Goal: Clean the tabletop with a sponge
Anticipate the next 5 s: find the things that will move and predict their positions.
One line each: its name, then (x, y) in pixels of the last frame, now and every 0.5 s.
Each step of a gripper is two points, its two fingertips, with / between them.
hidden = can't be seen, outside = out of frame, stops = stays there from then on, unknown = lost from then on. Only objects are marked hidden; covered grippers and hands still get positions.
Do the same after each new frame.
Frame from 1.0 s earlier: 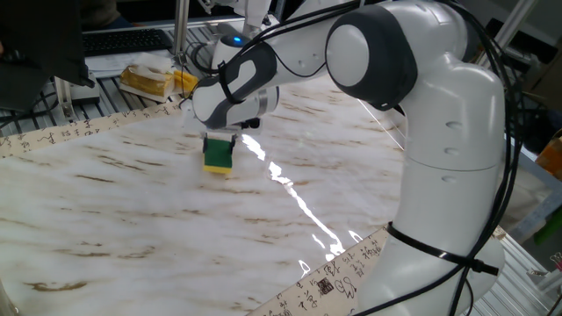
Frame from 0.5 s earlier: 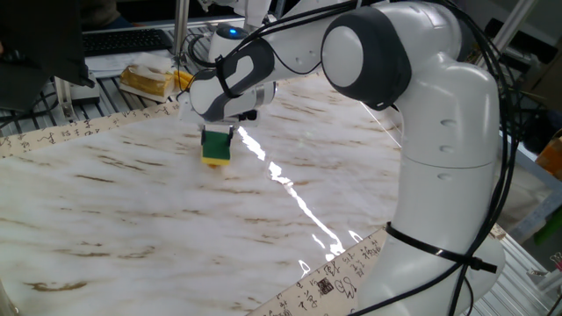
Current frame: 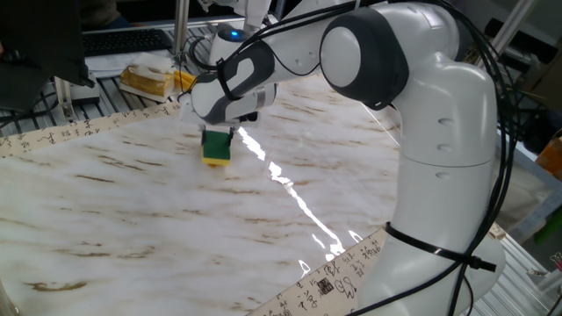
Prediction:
green and yellow sponge: (216, 148) (215, 150) (213, 152) (210, 154) (204, 158) (202, 160) (214, 160) (223, 159) (230, 158) (227, 159) (219, 160)
gripper: (226, 145)/(205, 144) (225, 146)/(204, 145) (223, 149)/(203, 147) (218, 152)/(197, 150) (213, 156)/(192, 153) (210, 158)/(189, 155) (220, 157)/(199, 155) (234, 154)/(213, 154) (240, 153)/(220, 154) (237, 155)/(217, 155) (228, 157)/(207, 155)

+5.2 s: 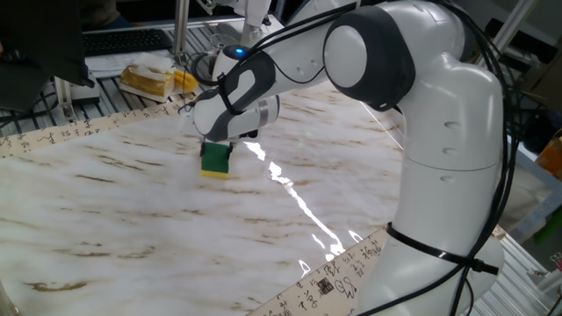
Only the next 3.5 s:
green and yellow sponge: (215, 161) (211, 162) (207, 162) (216, 160) (223, 159) (227, 159) (233, 156) (234, 155)
gripper: (225, 158)/(204, 156) (220, 159)/(199, 156) (219, 159)/(197, 156) (229, 155)/(207, 153) (232, 155)/(210, 154) (238, 154)/(216, 154) (242, 152)/(221, 152) (243, 151)/(222, 152)

